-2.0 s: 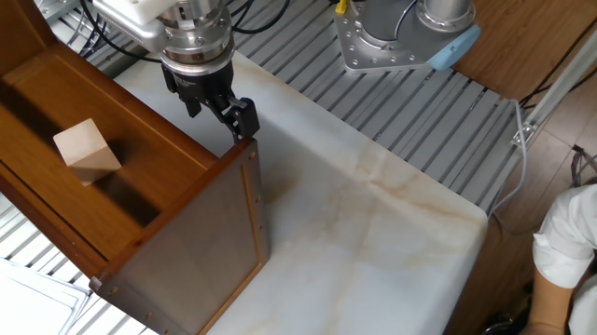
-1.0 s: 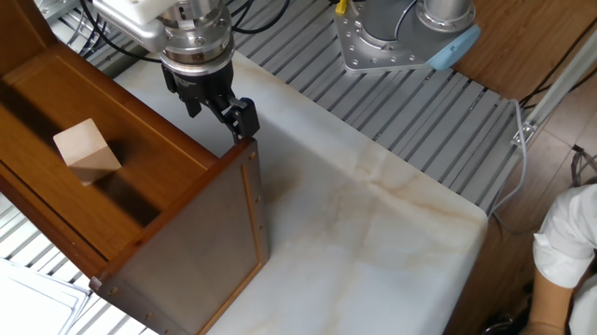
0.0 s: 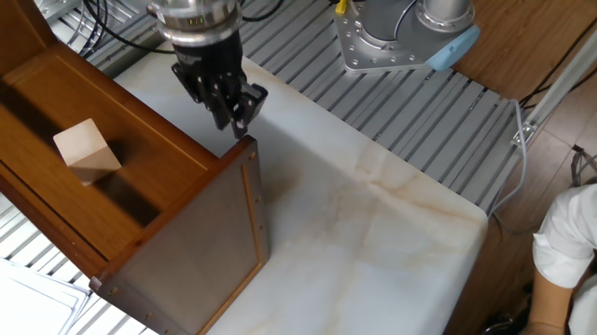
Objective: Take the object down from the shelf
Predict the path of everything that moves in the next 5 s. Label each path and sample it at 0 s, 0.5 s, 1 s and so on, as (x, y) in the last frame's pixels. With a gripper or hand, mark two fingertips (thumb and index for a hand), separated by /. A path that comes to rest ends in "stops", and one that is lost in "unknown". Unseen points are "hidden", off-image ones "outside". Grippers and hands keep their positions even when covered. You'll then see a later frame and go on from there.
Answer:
gripper: (242, 131)/(224, 122) (239, 115)/(215, 103) (233, 86)/(208, 74) (219, 83)/(192, 67) (190, 82)/(154, 62) (167, 87)/(129, 61) (150, 98)/(113, 72) (143, 102)/(105, 74) (139, 111)/(99, 83) (136, 116)/(95, 86) (128, 127)/(87, 98)

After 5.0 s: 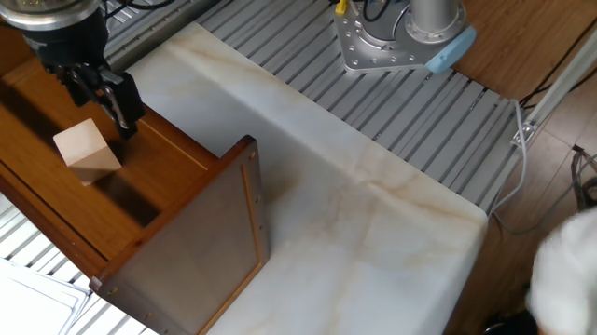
light wooden block: (88, 152) (88, 152) (88, 152) (87, 152) (86, 151) (101, 127) (122, 97) (151, 98) (180, 99) (200, 103) (212, 123)
gripper: (127, 127)/(87, 98) (128, 128)/(90, 101) (126, 133)/(84, 102) (114, 152)/(72, 118) (100, 151)/(92, 145) (109, 127)/(108, 127) (134, 95)/(133, 94) (166, 85)/(165, 84) (197, 83)/(196, 83) (207, 111)/(207, 111) (213, 119)/(212, 119)

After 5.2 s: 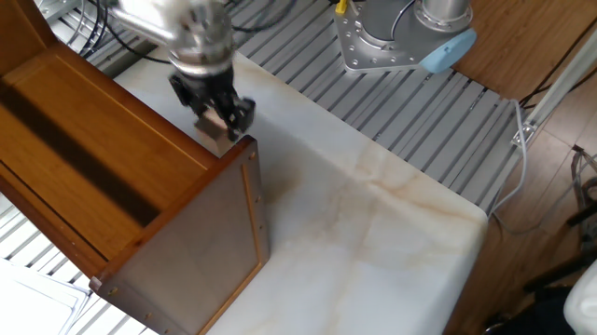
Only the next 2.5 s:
light wooden block: (217, 130) (231, 141) (236, 156) stops
human hand: outside outside outside (442, 277)/(440, 264) (333, 190)/(332, 169) (273, 176)/(269, 139)
gripper: (222, 132)/(221, 132) (235, 140)/(235, 140) (240, 158)/(240, 158) (257, 161)/(227, 146) (258, 160)/(220, 145) (248, 132)/(234, 127)

